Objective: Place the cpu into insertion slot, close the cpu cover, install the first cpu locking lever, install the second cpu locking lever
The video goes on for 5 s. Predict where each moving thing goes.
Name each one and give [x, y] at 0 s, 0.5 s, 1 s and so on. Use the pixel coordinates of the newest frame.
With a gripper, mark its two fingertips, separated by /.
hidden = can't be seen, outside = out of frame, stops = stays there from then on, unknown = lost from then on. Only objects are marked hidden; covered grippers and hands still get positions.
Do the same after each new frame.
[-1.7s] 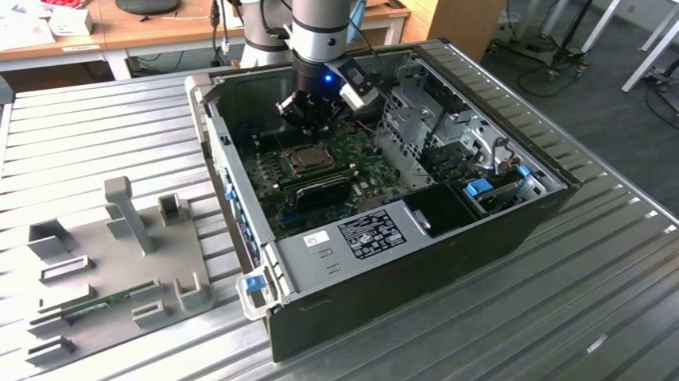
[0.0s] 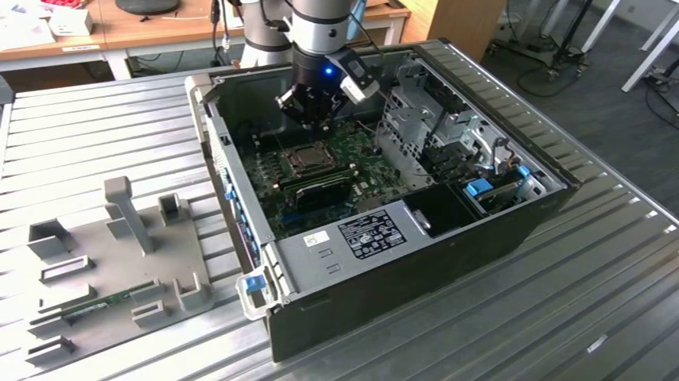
gripper: [314, 135]/[314, 135] [310, 136]/[310, 136] [306, 137]/[306, 137] [302, 138]/[302, 138] [300, 139]/[300, 139] stops

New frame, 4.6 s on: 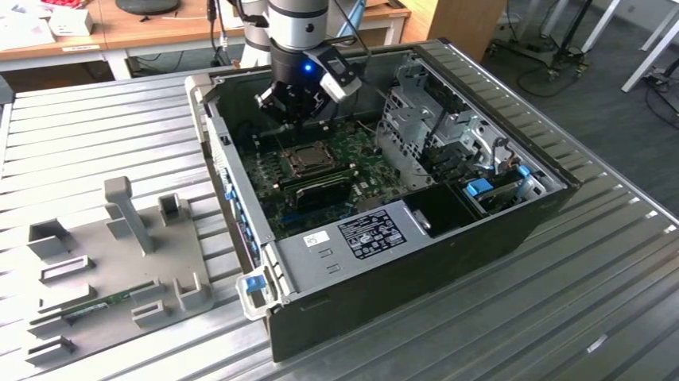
gripper: [298, 135]/[298, 135] [296, 136]/[296, 136] [293, 137]/[292, 137] [289, 137]/[289, 137] [286, 138]/[286, 138] [284, 139]/[284, 139] stops

